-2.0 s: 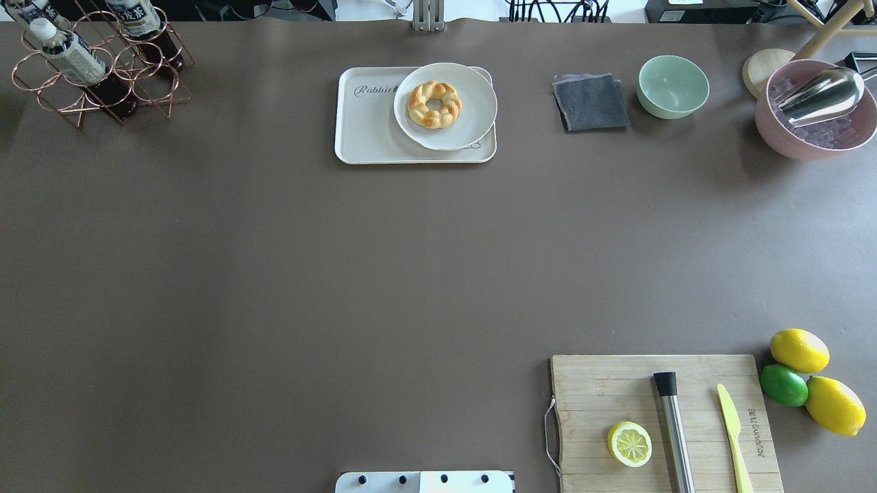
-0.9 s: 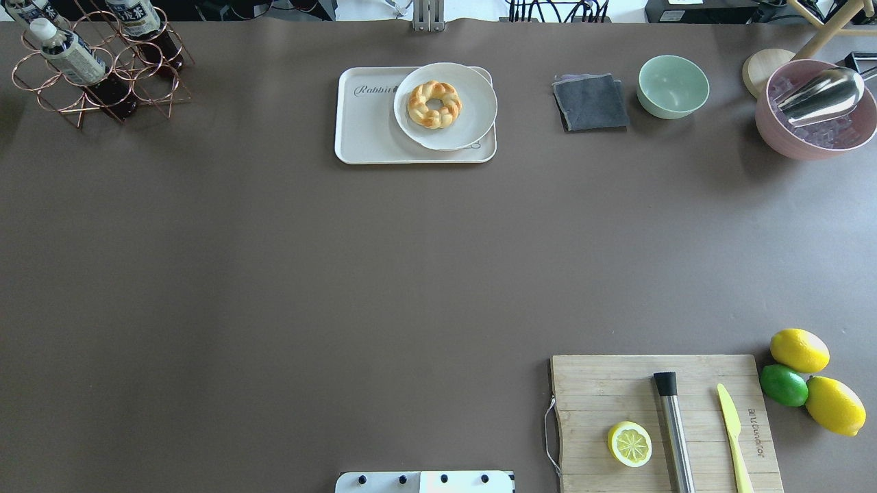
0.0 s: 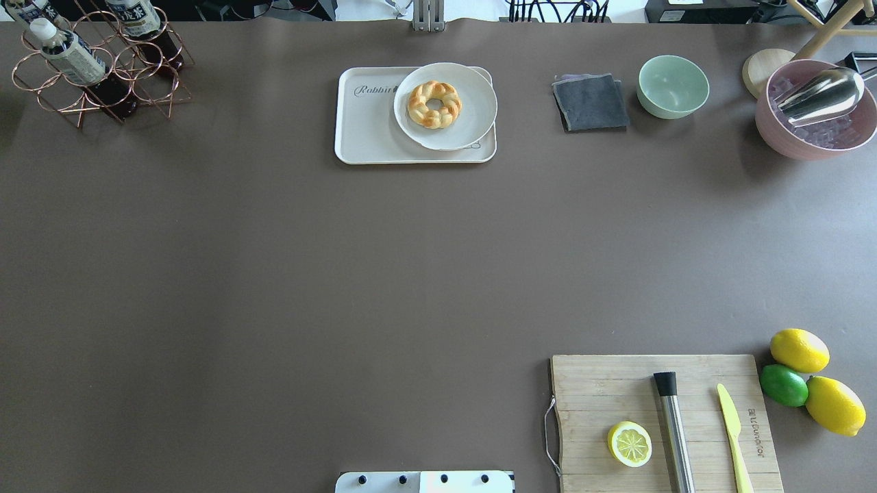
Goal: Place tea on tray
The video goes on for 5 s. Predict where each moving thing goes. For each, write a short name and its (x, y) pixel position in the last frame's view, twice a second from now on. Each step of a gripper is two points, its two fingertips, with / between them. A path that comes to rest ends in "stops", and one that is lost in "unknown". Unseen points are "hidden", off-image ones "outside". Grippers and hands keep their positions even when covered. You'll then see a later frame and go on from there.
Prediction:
robot's left gripper: outside outside outside outside outside outside/(28, 28) (1, 16)/(46, 23) (30, 32)/(71, 38) (28, 32)/(61, 37) (26, 32)/(56, 36) (35, 26)/(53, 29)
robot's right gripper: outside outside outside (829, 130)/(874, 114) (751, 117)/(798, 103) (732, 116)/(779, 102) stops

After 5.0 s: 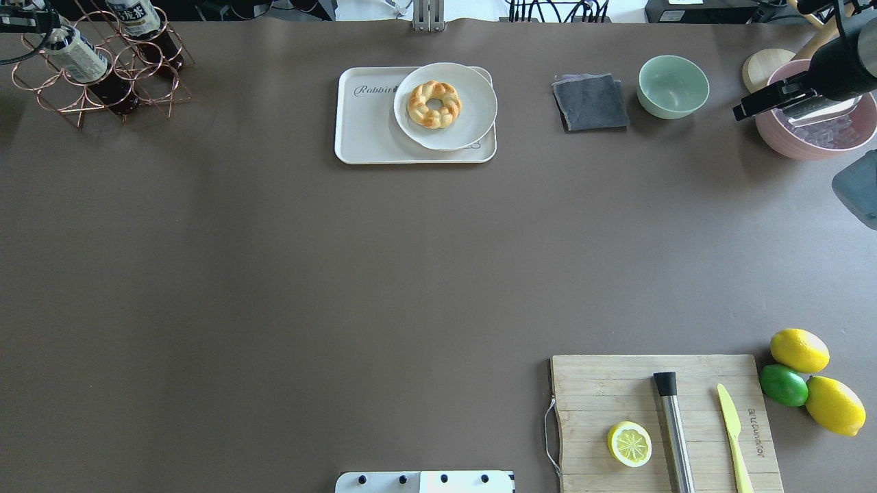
tea bottle with white cap: (85, 67) (58, 37) (37, 8) (76, 10) (217, 79) (359, 149) (395, 203) (418, 243) (413, 246) stops
robot's left gripper: (35, 25)/(53, 28) outside outside outside (256, 14)/(277, 23) (364, 129)/(384, 140) (402, 194)/(421, 206) (408, 214)/(427, 225) (399, 214)/(419, 225) (397, 214)/(420, 227) (367, 184)/(423, 216)
robot's right gripper: (731, 115)/(778, 100) (731, 115)/(778, 100) (731, 115)/(777, 99) (731, 114)/(778, 99) (726, 109)/(773, 93) (725, 108)/(771, 92) (725, 108)/(771, 92) (725, 108)/(771, 92) (725, 108)/(771, 92) (724, 107)/(770, 91) (720, 103)/(766, 86)

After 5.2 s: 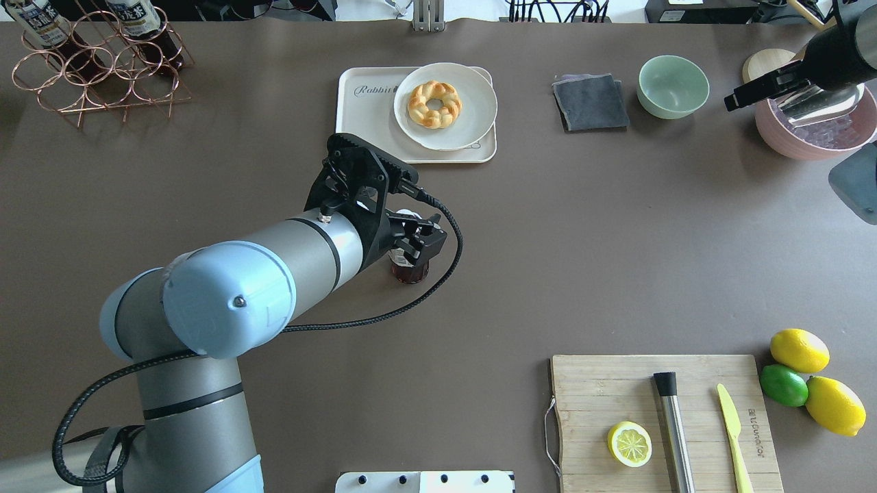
tea bottle with white cap: (407, 248) (407, 248) (407, 248) (407, 248) (407, 248) (407, 248) (407, 248) (407, 248) (404, 241) (397, 214) (389, 165)
robot's left gripper: (341, 166)/(397, 195) (145, 129)/(198, 146) outside outside outside outside outside outside outside outside outside
robot's right gripper: (714, 98)/(760, 82) (649, 89)/(695, 76) (528, 99)/(576, 81) (415, 161)/(466, 133) (368, 230)/(420, 195) (377, 238)/(428, 204) (376, 239)/(423, 209) (382, 236)/(417, 213) (388, 229)/(407, 216) (381, 189)/(401, 178) (363, 102)/(383, 93)

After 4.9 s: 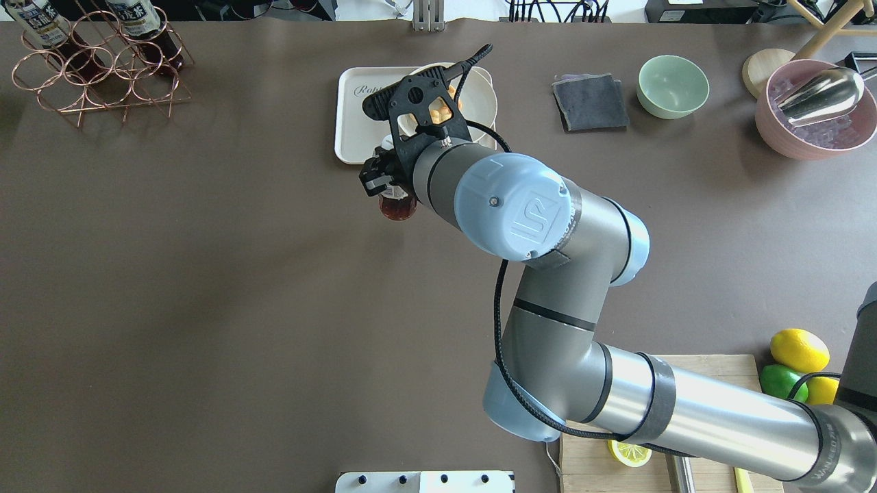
tea bottle with white cap: (395, 179) (369, 109) (360, 85) (360, 82) (365, 85) stops
robot's right gripper: (370, 121)/(391, 111) (337, 50)/(358, 43) (328, 42)/(347, 36) (332, 47)/(351, 41) (335, 48)/(353, 42) (324, 48)/(369, 33) (356, 24)/(409, 13) (486, 22)/(544, 15) (711, 87)/(769, 69) outside outside

